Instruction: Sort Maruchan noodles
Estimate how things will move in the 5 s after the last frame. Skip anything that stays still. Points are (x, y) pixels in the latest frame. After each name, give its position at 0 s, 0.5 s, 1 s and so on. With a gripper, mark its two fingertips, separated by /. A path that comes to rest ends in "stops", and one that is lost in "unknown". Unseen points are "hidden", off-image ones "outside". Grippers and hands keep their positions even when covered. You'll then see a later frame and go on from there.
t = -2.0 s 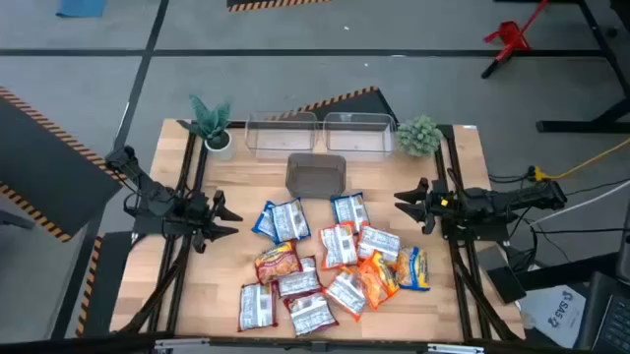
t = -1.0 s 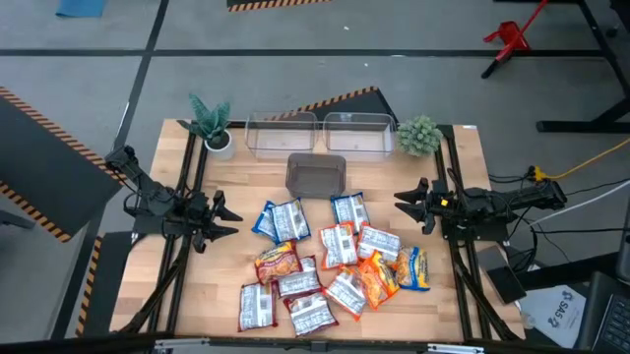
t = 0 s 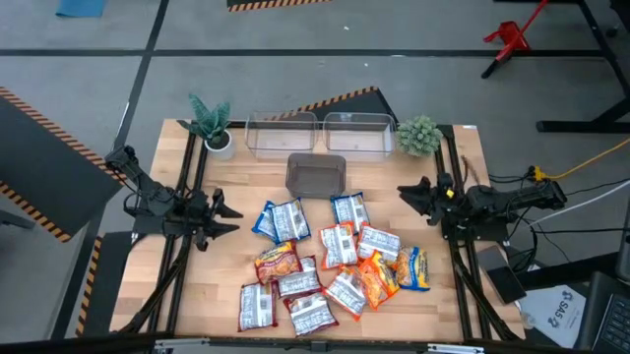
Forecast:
orange noodle packet: (378, 243) (378, 243) (378, 243) (377, 244) (377, 244) (373, 231) (360, 198) (340, 163) (323, 162) (314, 170) (316, 171)
robot's left gripper: (243, 216)/(240, 226) (238, 193)/(236, 201) (235, 189)/(231, 195) (235, 188)/(232, 194) (235, 188)/(232, 193) (235, 188)/(232, 194) (235, 187)/(233, 192) (235, 184)/(233, 190) stops
robot's right gripper: (399, 195)/(398, 189) (407, 180)/(407, 172) (392, 233)/(396, 220) (378, 247)/(383, 229) (380, 243)/(381, 238) (382, 240)/(382, 239) (373, 203)/(373, 202) (354, 149)/(354, 149) (332, 156)/(332, 155) (324, 164)/(324, 164) (326, 165)/(326, 165)

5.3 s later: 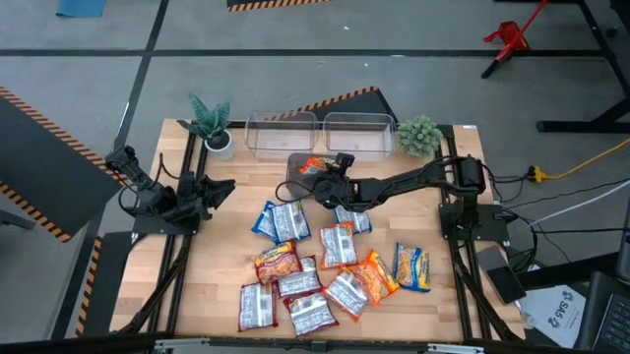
orange noodle packet: (318, 172) (319, 178) (317, 189) (333, 195) (348, 202) (364, 208) (361, 207) (344, 200) (327, 190) stops
gray plastic container: (316, 176) (315, 178) (315, 188) (332, 194) (348, 200) (365, 206) (362, 203) (344, 195) (326, 185) stops
blue and white noodle packet: (350, 214) (351, 214) (357, 219) (374, 223) (391, 227) (408, 231) stops
blue and yellow noodle packet: (412, 268) (412, 268) (412, 268) (415, 272) (418, 275) stops
robot's right gripper: (327, 165)/(327, 165) (320, 180)/(321, 175) (316, 200)/(317, 184) (329, 220)/(330, 206) (379, 238)/(383, 224) (385, 225)/(396, 215) (404, 219)/(408, 217) (373, 203)/(374, 202) (356, 179)/(356, 179) (382, 197)/(383, 195) (391, 235)/(406, 216)

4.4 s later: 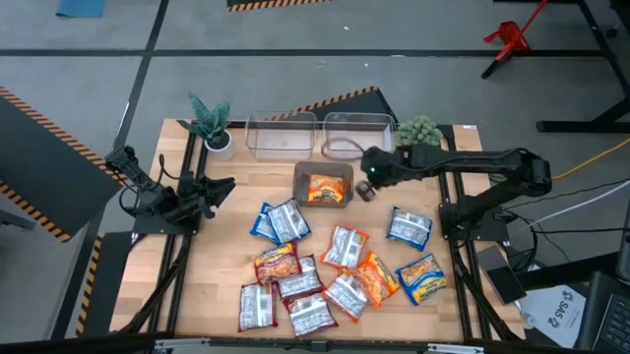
blue and white noodle packet: (409, 228) (409, 228) (409, 228) (409, 222) (408, 219) (382, 201) (342, 170) (302, 138) (301, 129) (292, 137) (285, 142)
robot's right gripper: (371, 182)/(371, 182) (388, 231)/(400, 215) (395, 244)/(411, 226) (398, 232)/(414, 215) (403, 225)/(409, 219) (381, 229)/(381, 228) (333, 195)/(333, 195) (295, 137)/(295, 137) (303, 125)/(303, 125) (305, 126)/(311, 127) (295, 163)/(299, 159)

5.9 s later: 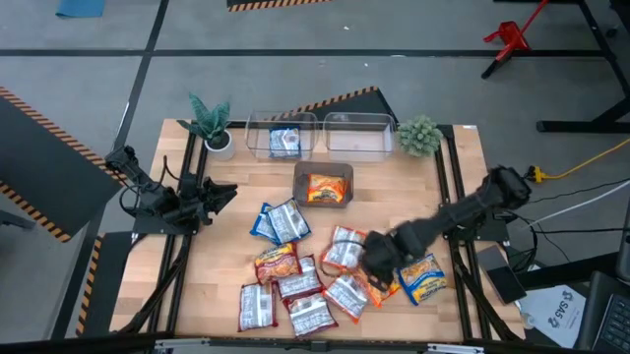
blue and yellow noodle packet: (421, 278) (421, 278) (424, 274) (427, 264) (422, 270) hidden hidden (307, 165) (302, 131) (303, 130) (299, 136)
robot's right gripper: (383, 276)/(394, 258) (409, 299)/(427, 285) (413, 299)/(432, 286) (423, 283)/(432, 278) (420, 287)/(420, 287) (383, 256)/(383, 256) (340, 218)/(340, 218) (306, 160)/(306, 160) (304, 125)/(304, 125) (304, 131)/(304, 131) (302, 132)/(307, 130)

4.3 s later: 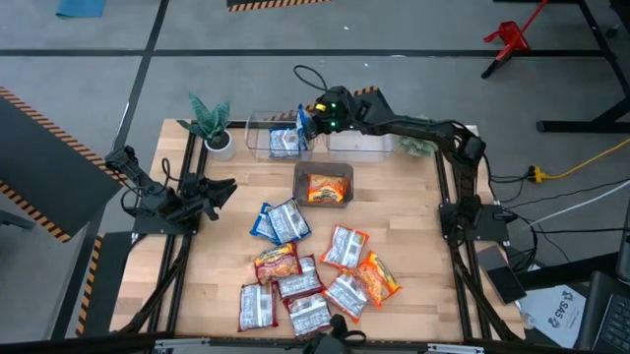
robot's left gripper: (235, 180)/(236, 185) (234, 179)/(236, 184) (235, 181)/(236, 186) (241, 194)/(241, 200) (248, 209)/(249, 214) (248, 224)/(251, 229) (248, 223)/(252, 227) (249, 219)/(254, 222) stops
robot's right gripper: (304, 126)/(304, 126) (304, 132)/(305, 131) (291, 133)/(297, 128) (316, 201)/(318, 190) (331, 224)/(332, 211) (277, 209)/(274, 196) (274, 218)/(268, 196) (280, 222)/(272, 203) (289, 228)/(280, 211) (288, 222)/(285, 216) (282, 211)/(282, 211)

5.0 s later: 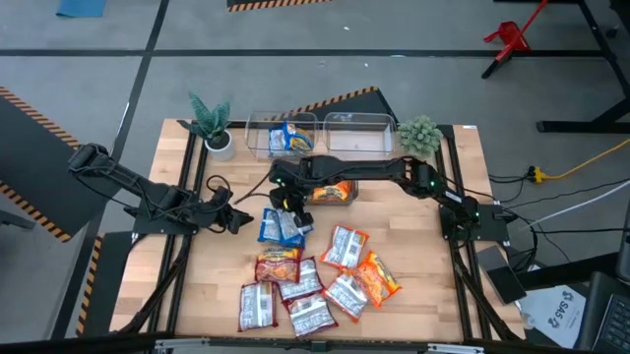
blue and white noodle packet: (293, 222) (269, 187) (268, 169) (267, 151) (266, 137) stops
robot's right gripper: (282, 211)/(282, 211) (269, 173)/(269, 173) (266, 131)/(266, 131) (268, 110)/(268, 110) (269, 123)/(269, 123) (270, 124)/(270, 122) (271, 121)/(273, 111) (284, 157)/(282, 143) (309, 212)/(303, 198) (303, 239)/(301, 226) (295, 236)/(302, 226)

